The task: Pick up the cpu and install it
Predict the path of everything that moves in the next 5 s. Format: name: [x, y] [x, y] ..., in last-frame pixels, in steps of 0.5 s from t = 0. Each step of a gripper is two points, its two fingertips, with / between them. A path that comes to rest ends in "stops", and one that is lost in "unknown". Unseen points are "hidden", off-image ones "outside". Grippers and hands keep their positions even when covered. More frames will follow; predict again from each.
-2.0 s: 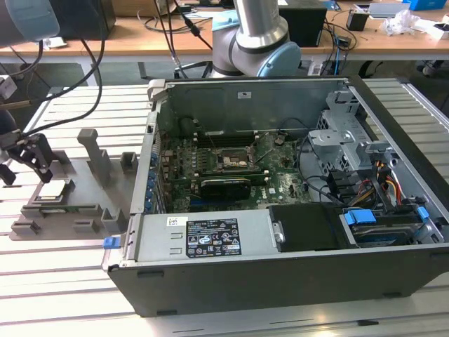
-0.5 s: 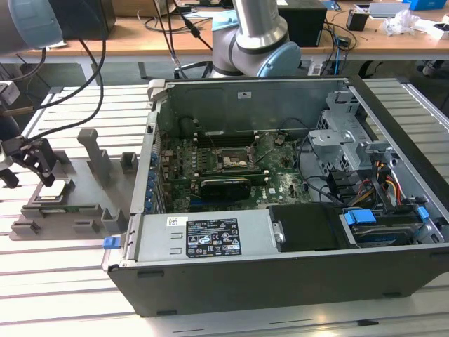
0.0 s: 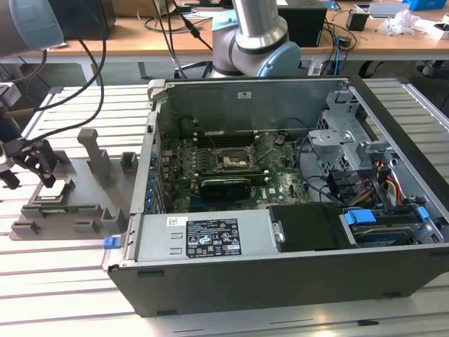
gripper: [56, 186]/[25, 187] [57, 187]/[26, 188] [61, 188]/[31, 189] [67, 187]/[37, 188] [70, 186]/[41, 187] [72, 190]/[43, 191] [72, 190]/[44, 192] [69, 191]/[48, 192] stops

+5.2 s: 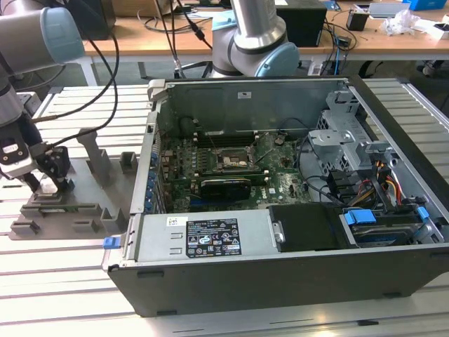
square silver CPU chip: [49, 187] [46, 183] [43, 180] [41, 177] [39, 175] [37, 173] [35, 171] [33, 168] [31, 165] [29, 163] [27, 160]
gripper: [67, 188]/[46, 189] [64, 184]/[43, 185] [62, 181]/[40, 182] [60, 178]/[38, 179] [59, 176]/[37, 177] [58, 174]/[35, 176] [57, 173]/[34, 174] [55, 171]/[32, 172] [53, 168]/[30, 169] [51, 165]/[28, 166] [50, 163]/[26, 164]

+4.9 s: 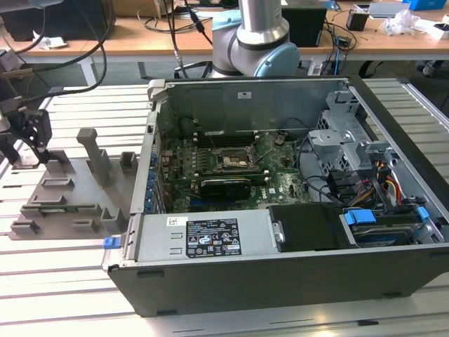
square silver CPU chip: [27, 160] [26, 158] [25, 155] [23, 153] [21, 150] [18, 145] [15, 140] [11, 134] [7, 129] [4, 125] [2, 122]
gripper: [50, 163]/[26, 164] [49, 161]/[25, 162] [47, 159]/[24, 160] [46, 158]/[22, 159] [44, 154]/[20, 155] [41, 149]/[17, 150] [39, 145]/[13, 147] [35, 141]/[10, 142] [32, 136]/[6, 137] [29, 132]/[3, 133] [27, 129]/[1, 130]

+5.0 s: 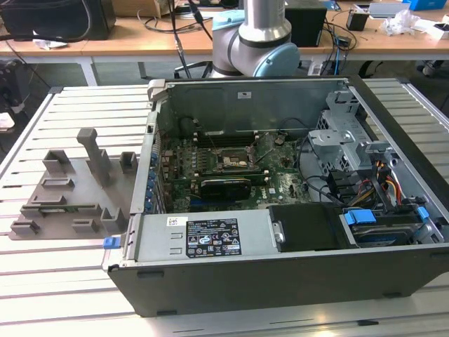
square silver CPU chip: [2, 122] [1, 117] [0, 113] [0, 110] hidden hidden hidden hidden [10, 96] [20, 95] [28, 95]
gripper: [27, 129]/[1, 130] [24, 124]/outside [21, 119]/outside [19, 116]/outside [16, 112]/outside [14, 108]/outside [14, 107]/outside [17, 107]/outside [35, 106]/[7, 108] [46, 106]/[18, 107] [55, 106]/[27, 107]

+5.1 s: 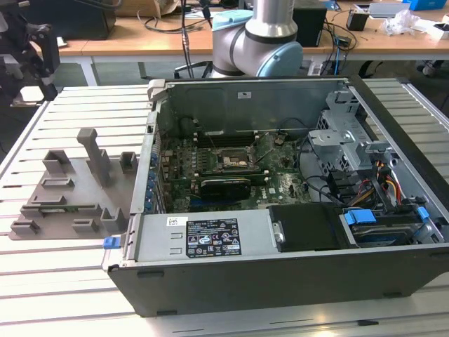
square silver CPU chip: [30, 95] [41, 95] [52, 94] [63, 94] [74, 93] [82, 93] [90, 93] [100, 93] [110, 93] [119, 92] [128, 92]
gripper: [56, 106]/[28, 107] [66, 105]/[38, 107] [76, 105]/[48, 106] [85, 105]/[57, 106] [96, 104]/[68, 106] [103, 104]/[75, 105] [111, 104]/[83, 105] [120, 104]/[92, 105] [130, 103]/[103, 104] [140, 103]/[112, 104] [148, 103]/[120, 104]

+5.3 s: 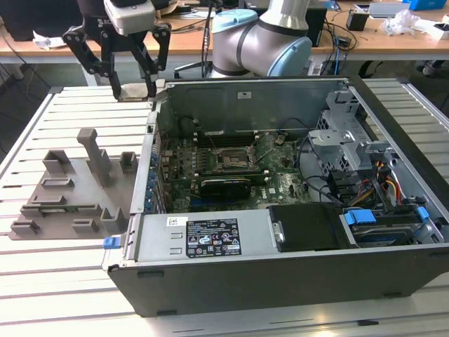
square silver CPU chip: [134, 92] [141, 92] [148, 92] [154, 91] [160, 91] [168, 91] [177, 91] [186, 91] [193, 92] [199, 94] [203, 95]
gripper: [152, 103]/[124, 104] [158, 103]/[130, 104] [165, 103]/[138, 104] [171, 103]/[144, 104] [177, 102]/[149, 103] [185, 102]/[158, 103] [193, 102]/[166, 103] [201, 102]/[173, 103] [208, 102]/[181, 103] [214, 104]/[187, 105] [222, 107]/[196, 108]

